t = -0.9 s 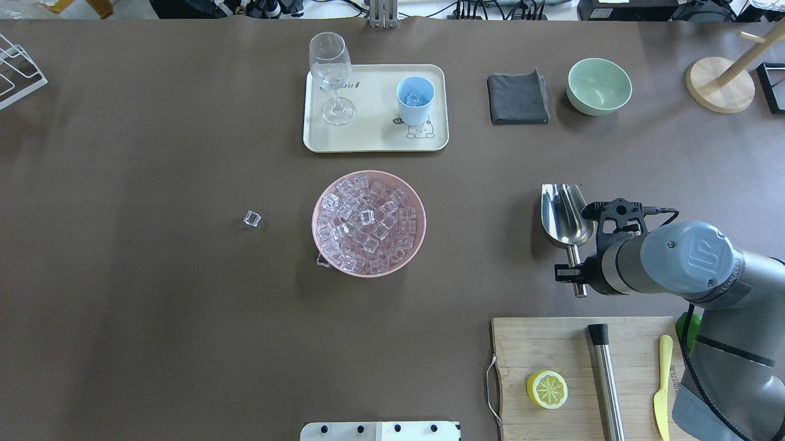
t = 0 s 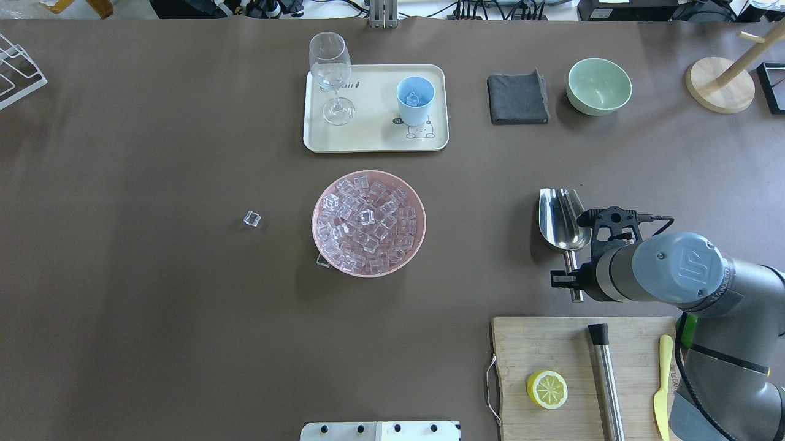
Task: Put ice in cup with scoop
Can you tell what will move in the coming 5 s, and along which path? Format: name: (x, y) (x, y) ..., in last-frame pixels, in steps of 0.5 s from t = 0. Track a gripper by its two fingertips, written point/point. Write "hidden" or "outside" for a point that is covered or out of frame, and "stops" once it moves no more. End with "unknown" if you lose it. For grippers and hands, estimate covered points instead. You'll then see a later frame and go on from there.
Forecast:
robot's right gripper: (562, 283)/(573, 283) (557, 286)/(574, 285) (542, 289)/(586, 289) (545, 285)/(591, 285) (567, 259)/(615, 259) (633, 238)/(682, 236) (756, 218)/outside outside outside outside outside

